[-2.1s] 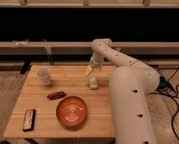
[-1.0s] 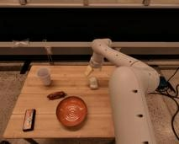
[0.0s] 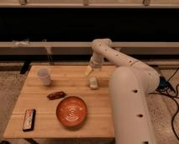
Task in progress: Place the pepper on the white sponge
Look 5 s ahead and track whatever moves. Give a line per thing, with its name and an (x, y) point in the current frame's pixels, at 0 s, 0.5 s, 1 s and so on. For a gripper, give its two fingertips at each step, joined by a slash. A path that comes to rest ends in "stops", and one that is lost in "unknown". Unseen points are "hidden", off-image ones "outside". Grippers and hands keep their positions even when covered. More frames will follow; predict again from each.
dark red pepper: (57, 96) (57, 96) (57, 96) (57, 96) (57, 96) (57, 96) (57, 95) (58, 93) (60, 89) (64, 79) (73, 71)
robot's right gripper: (98, 72)/(86, 78) (98, 72)/(86, 78) (93, 73)/(82, 82) (77, 80)/(68, 93) (61, 81)/(56, 97) (58, 85)/(55, 101) (59, 86)/(55, 102) (59, 90)/(57, 98) (60, 91)/(59, 93) (64, 80)/(63, 82) (73, 70)/(72, 72)

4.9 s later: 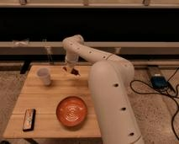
dark red pepper: (71, 71) (78, 72) (85, 72) (90, 74) (91, 77) (91, 78) (93, 78) (93, 79) stops
robot's right gripper: (72, 71)/(71, 73) (79, 69)/(78, 71) (85, 73)/(84, 74) (90, 74)/(89, 76) (90, 78)/(89, 79) (90, 79)/(89, 80) (93, 78)/(91, 80) (96, 76)/(89, 84) (95, 76)/(88, 87) (96, 76)/(88, 87) (97, 74)/(89, 85)

